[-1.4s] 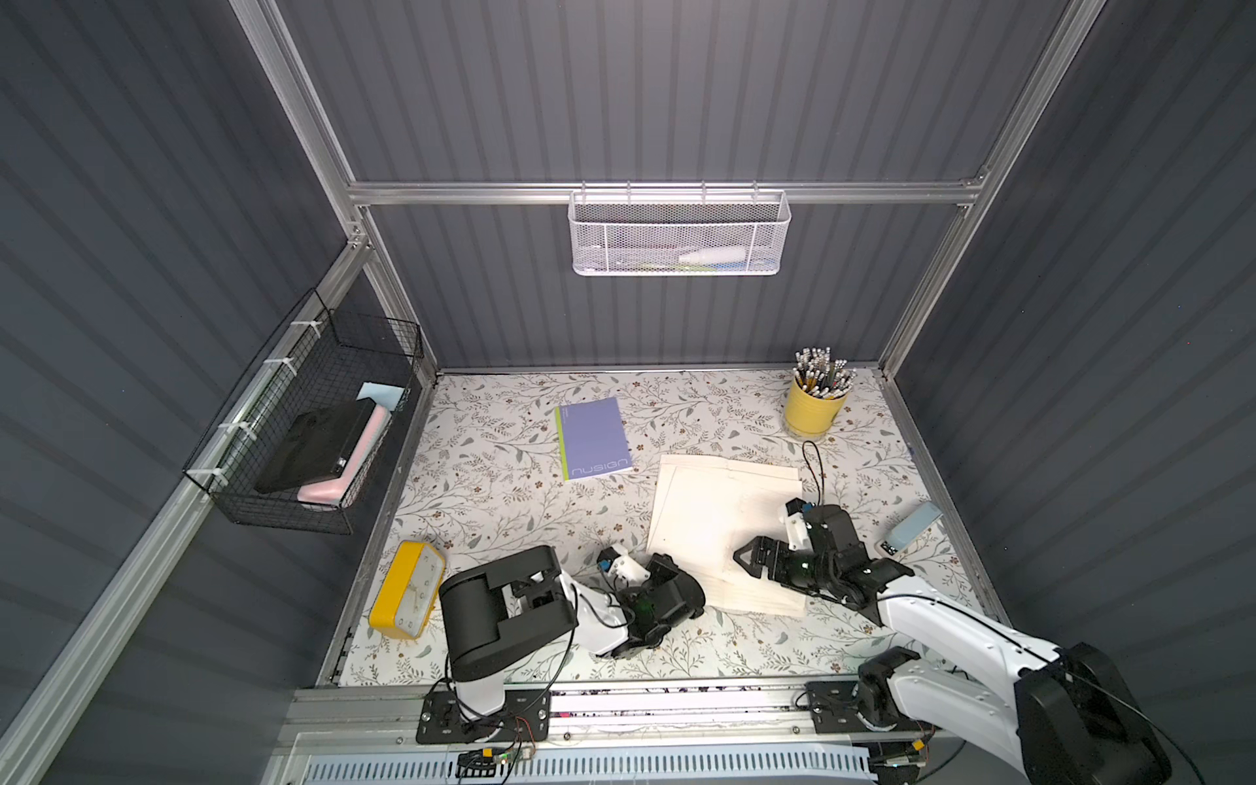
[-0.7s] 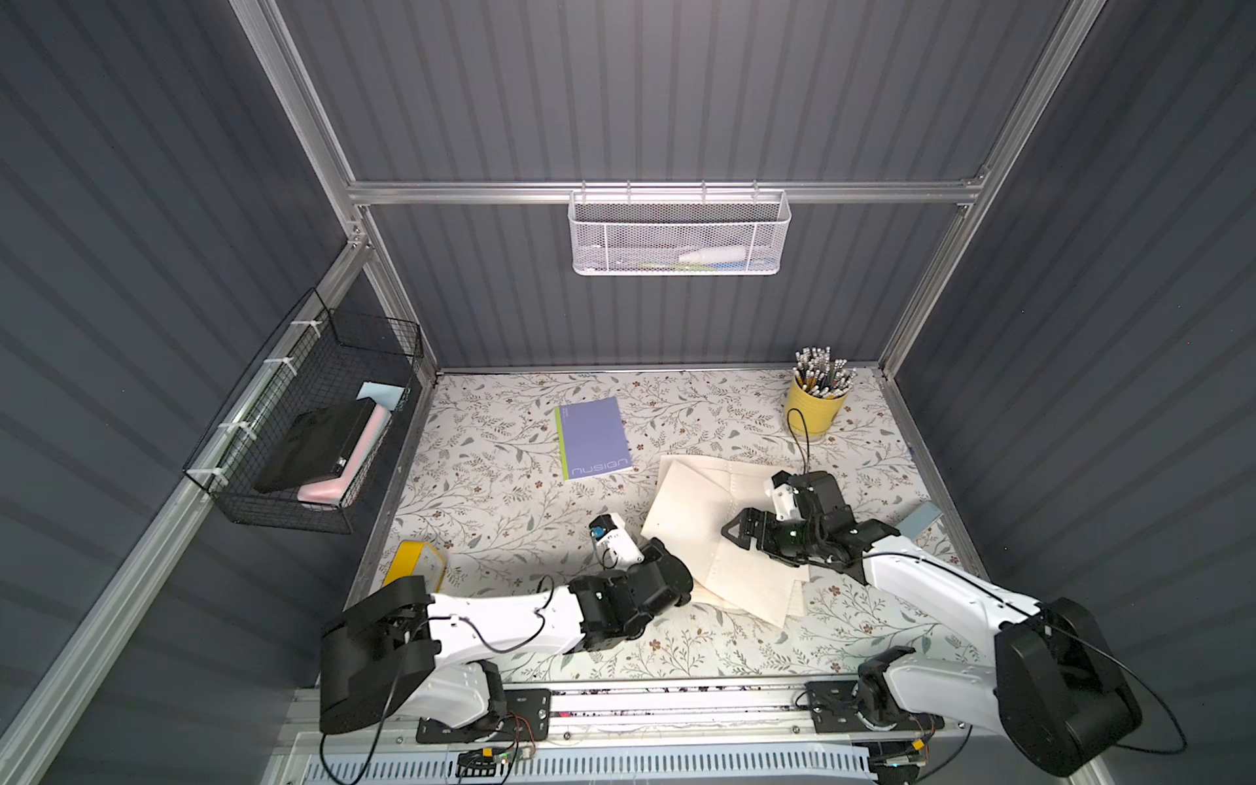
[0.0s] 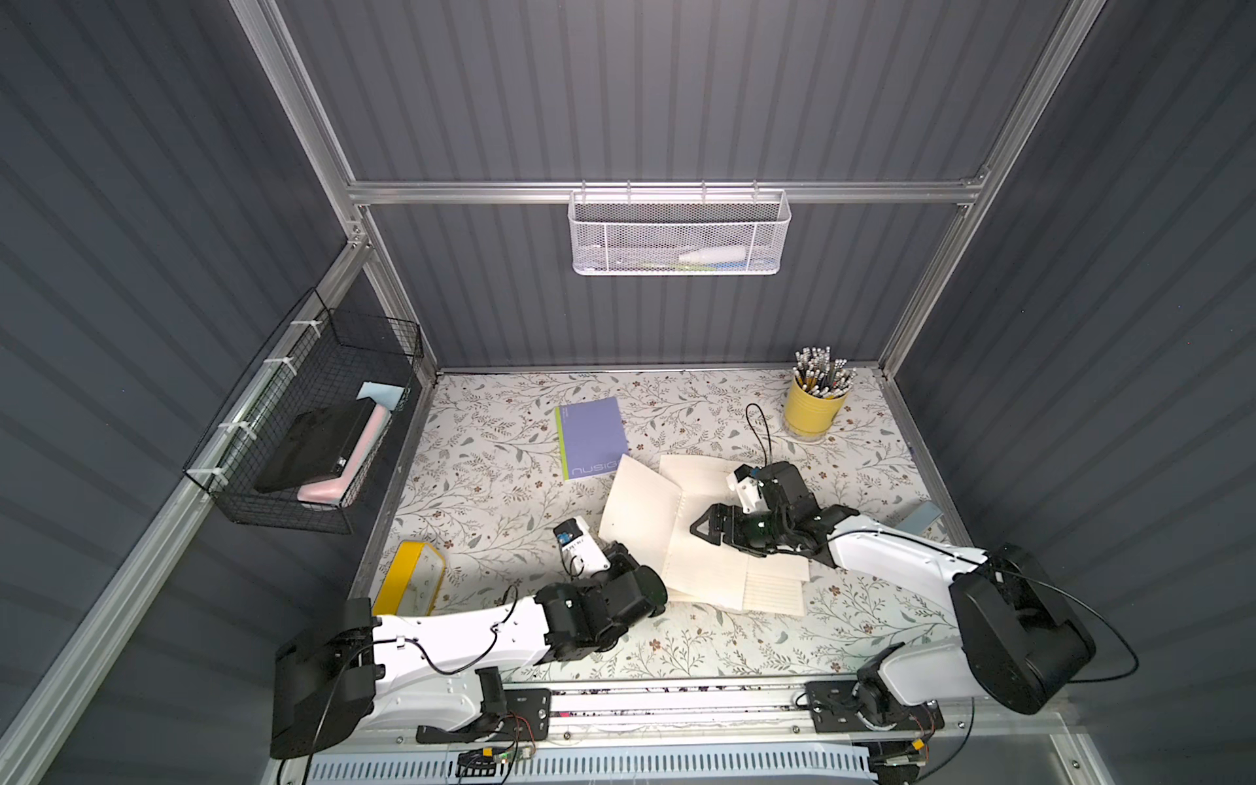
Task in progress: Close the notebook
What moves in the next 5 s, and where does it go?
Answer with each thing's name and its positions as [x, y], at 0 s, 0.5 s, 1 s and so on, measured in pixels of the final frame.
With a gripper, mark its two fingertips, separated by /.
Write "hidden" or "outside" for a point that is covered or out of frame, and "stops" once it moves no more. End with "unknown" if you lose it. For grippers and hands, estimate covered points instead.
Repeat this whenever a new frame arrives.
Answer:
yellow notebook with pink spine: [675, 534] [689, 535] [702, 537] [708, 535] [683, 542] [652, 547] stops
robot's left gripper: [616, 545]/[616, 545] [649, 540]/[650, 540] [683, 541]/[701, 544] [716, 548]/[734, 557] [724, 536]/[741, 545] [650, 480]/[666, 482] [594, 507]/[610, 501] [587, 524]/[603, 515] [591, 532]/[606, 522] [598, 542]/[611, 530] [607, 540]/[618, 529]
robot's right gripper: [691, 530]/[723, 540] [682, 535]/[712, 544] [685, 537]/[715, 546] [696, 540]/[729, 549] [722, 513]/[761, 522] [690, 489]/[723, 499] [643, 502]/[671, 509] [637, 530]/[665, 537] stops

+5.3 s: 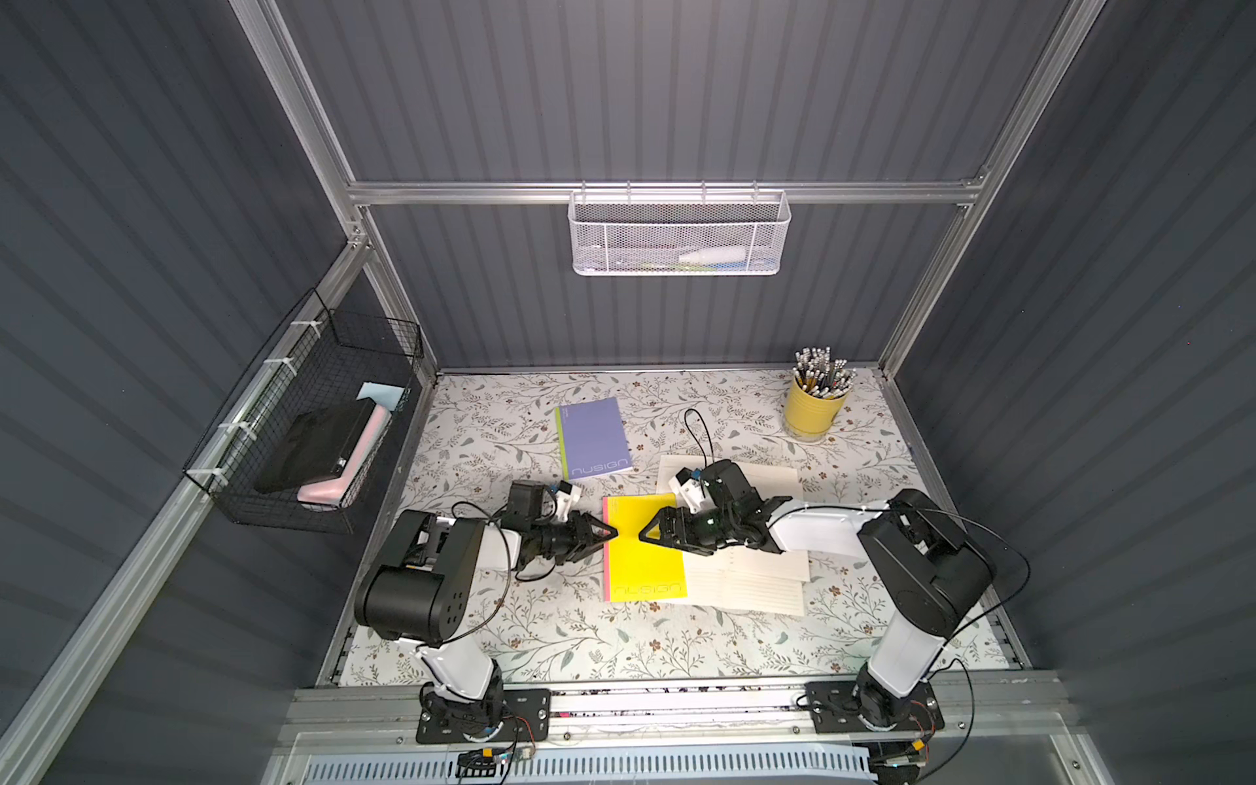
yellow notebook with pink spine: [646, 548] [649, 523] [652, 498] [641, 463] [612, 433] [598, 426] stops
robot's left gripper: [609, 542]/[617, 534] [613, 544]/[613, 544] [618, 507]/[619, 506] [613, 455]/[614, 455] [581, 425]/[581, 424] [568, 419]/[569, 419] [565, 426]/[565, 426] [564, 430]/[564, 429] [562, 436]/[566, 431] [558, 432]/[563, 425] [545, 436]/[551, 427]
robot's right gripper: [640, 538]/[669, 545] [639, 537]/[668, 544] [637, 527]/[666, 533] [643, 509]/[673, 513] [648, 508]/[680, 513] [649, 509]/[680, 515] [649, 511]/[681, 516] [651, 512]/[683, 518] [668, 485]/[703, 494] [674, 466]/[709, 475] [673, 469]/[708, 479]

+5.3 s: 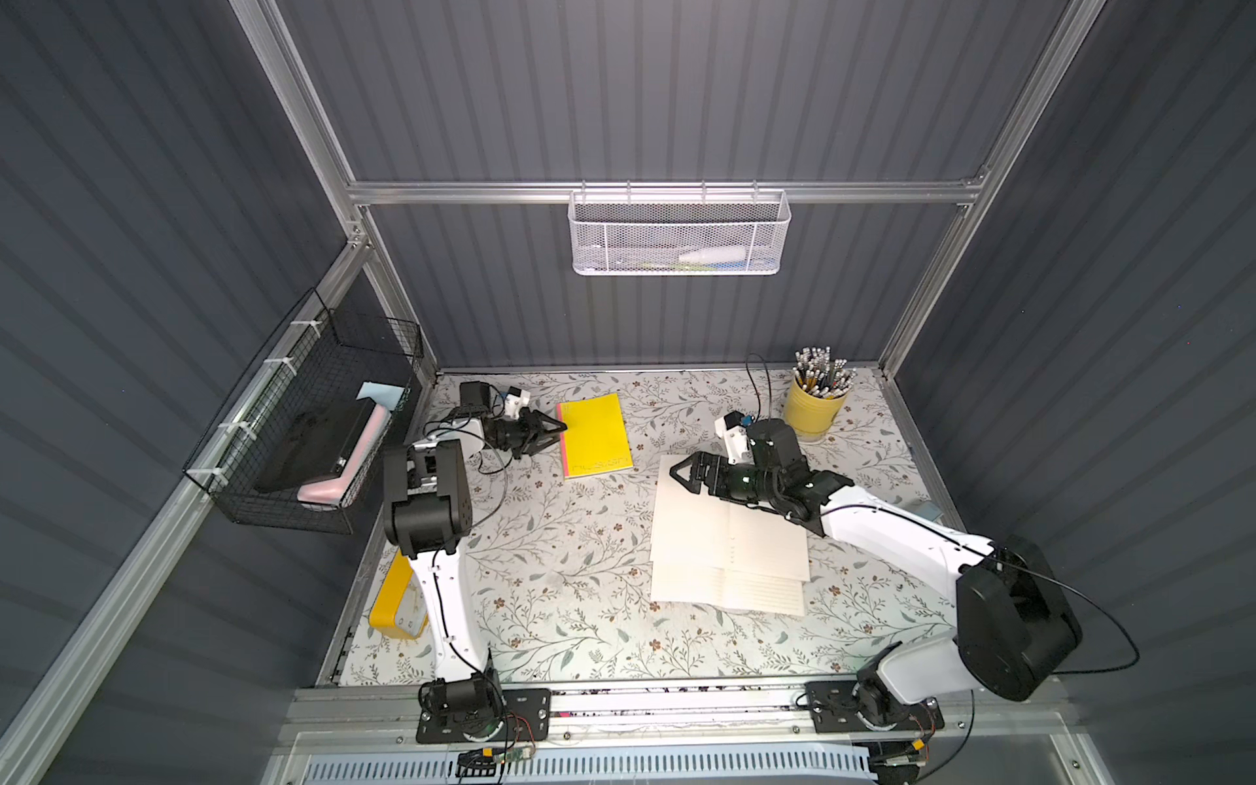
robot's left gripper: [561, 436]/[567, 427] [615, 454]/[622, 446] [643, 501]/[655, 494] [669, 539]/[684, 534] [677, 555]/[692, 547] [677, 558]/[689, 546] [672, 567]/[683, 555] [675, 565]/[684, 553] [676, 556]/[679, 548] stops
robot's right gripper: [671, 472]/[703, 481] [677, 500]/[709, 509] [709, 521]/[741, 532] [732, 540]/[765, 557] [751, 533]/[785, 554] [755, 536]/[790, 557] [751, 542]/[786, 562] stops

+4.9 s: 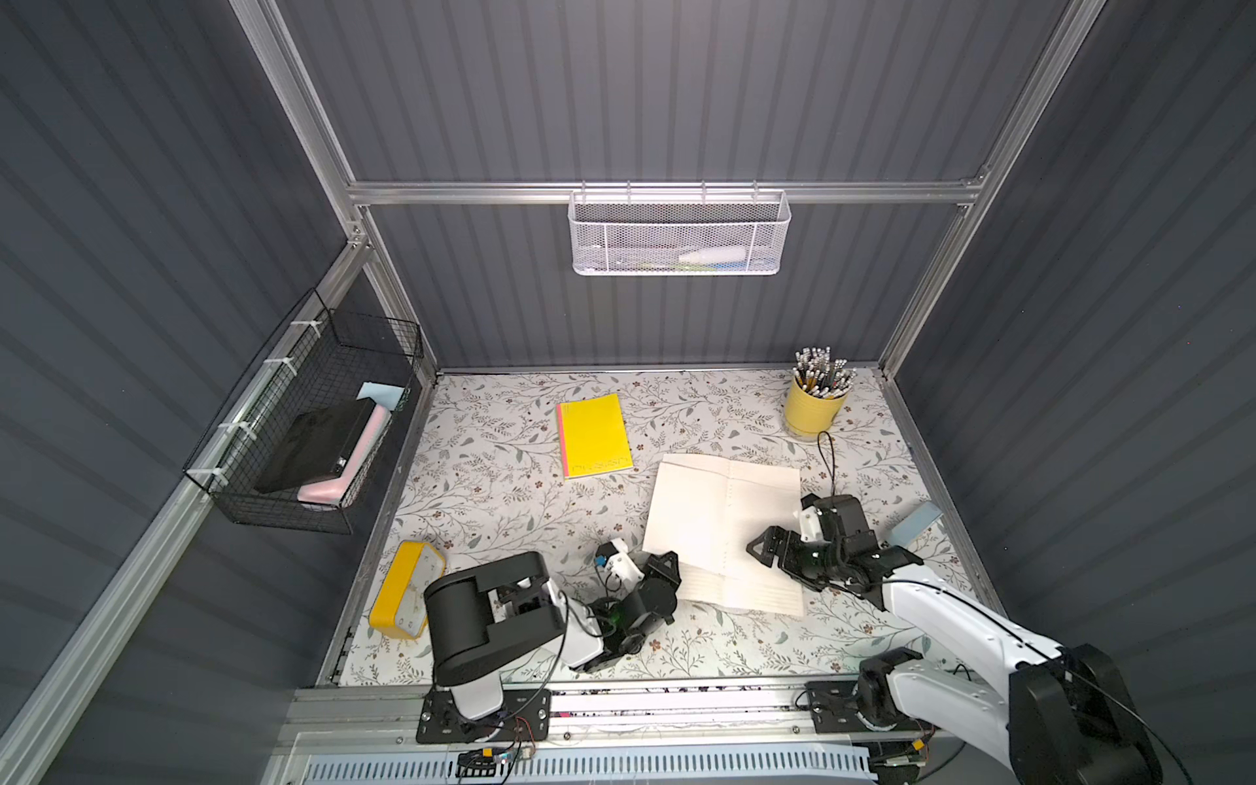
purple notebook with green spine: [722, 534] [693, 534] [631, 535] [598, 537] [598, 539] [617, 538] [625, 536] stops
robot's left gripper: [674, 556]/[675, 556] [644, 560]/[644, 559] [590, 563]/[591, 562] [560, 565]/[560, 564] [561, 570]/[562, 570] [606, 569]/[607, 569] [624, 567]/[647, 566] [641, 551]/[671, 555] [653, 507]/[682, 518] [580, 525]/[611, 525] [567, 535]/[597, 528]
robot's right gripper: [748, 548]/[781, 566] [730, 527]/[761, 543] [682, 530]/[714, 541] [632, 528]/[662, 535] [621, 539]/[651, 547] [621, 544]/[650, 552] [620, 544]/[650, 553] [621, 544]/[650, 553] [622, 544]/[652, 552] [629, 532]/[661, 539] [630, 510]/[663, 517]

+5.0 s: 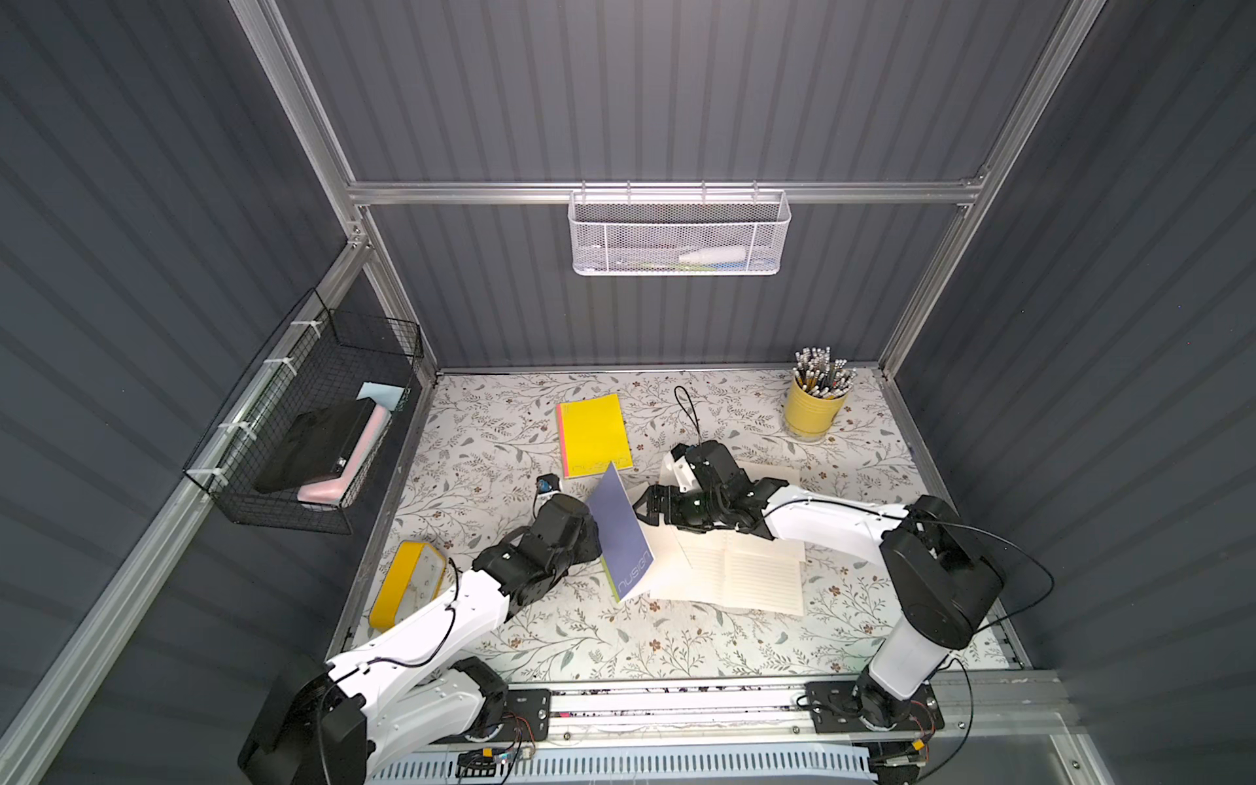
robot's left gripper: [567, 534]/[596, 528] [577, 538]/[605, 531] [575, 540]/[602, 531] [579, 553]/[601, 539] [586, 556]/[604, 539] [588, 557]/[604, 537] [590, 558]/[603, 536] [592, 554]/[604, 531] [594, 549]/[609, 531] [602, 544]/[615, 529] [603, 533]/[616, 518]

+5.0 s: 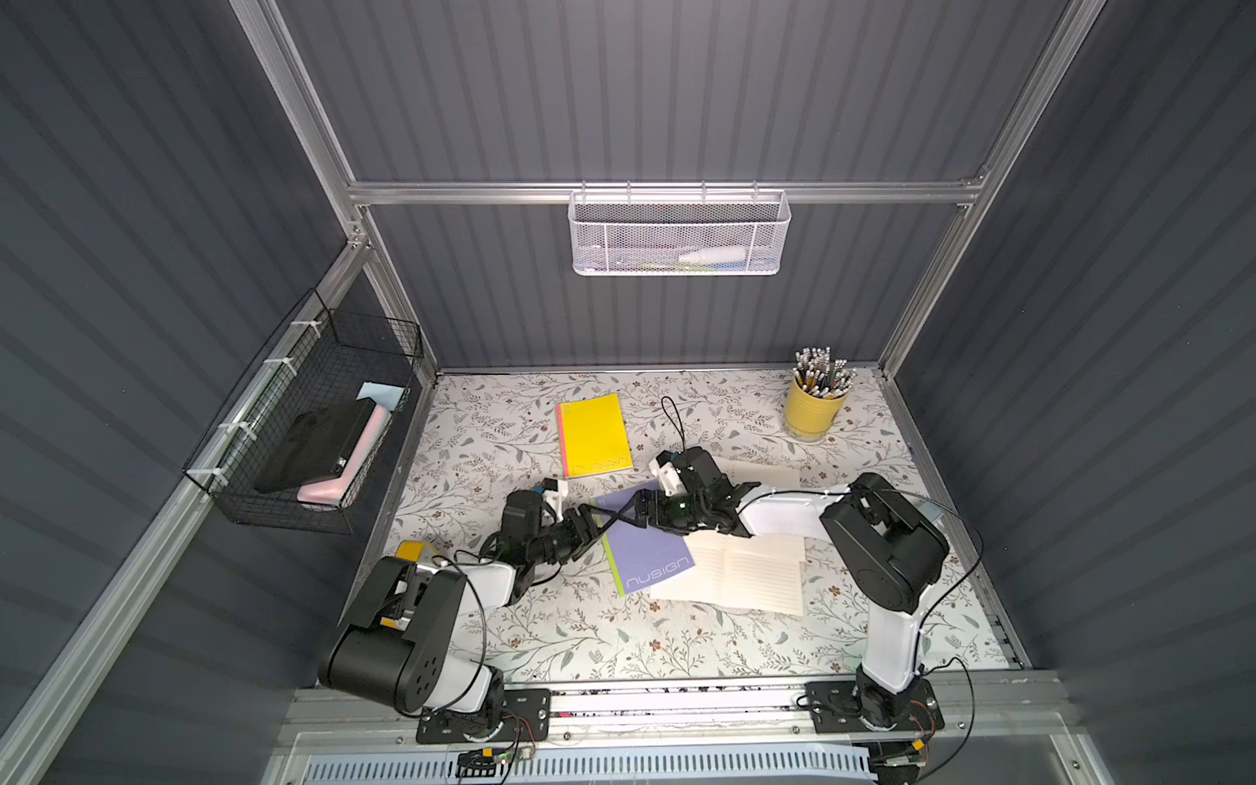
purple notebook with green spine: [644, 538] [644, 538] [644, 538] [643, 538] [642, 538] [644, 522] [647, 481] [627, 429] [603, 416] [596, 419] [594, 423]
robot's left gripper: [603, 531]/[616, 516] [598, 548]/[614, 531] [601, 547]/[616, 529] [608, 546]/[621, 527] [610, 549]/[614, 544] [611, 539]/[612, 539] [621, 479]/[621, 479] [598, 421]/[599, 421] [571, 411]/[572, 411] [572, 416]/[572, 415] [567, 422]/[567, 421]
robot's right gripper: [618, 517]/[648, 523] [630, 514]/[664, 518] [637, 512]/[672, 515] [637, 513]/[672, 515] [635, 512]/[669, 514] [634, 511]/[668, 514] [642, 491]/[676, 494] [659, 483]/[693, 488] [663, 488]/[697, 493] [669, 480]/[703, 487] [669, 476]/[705, 483]

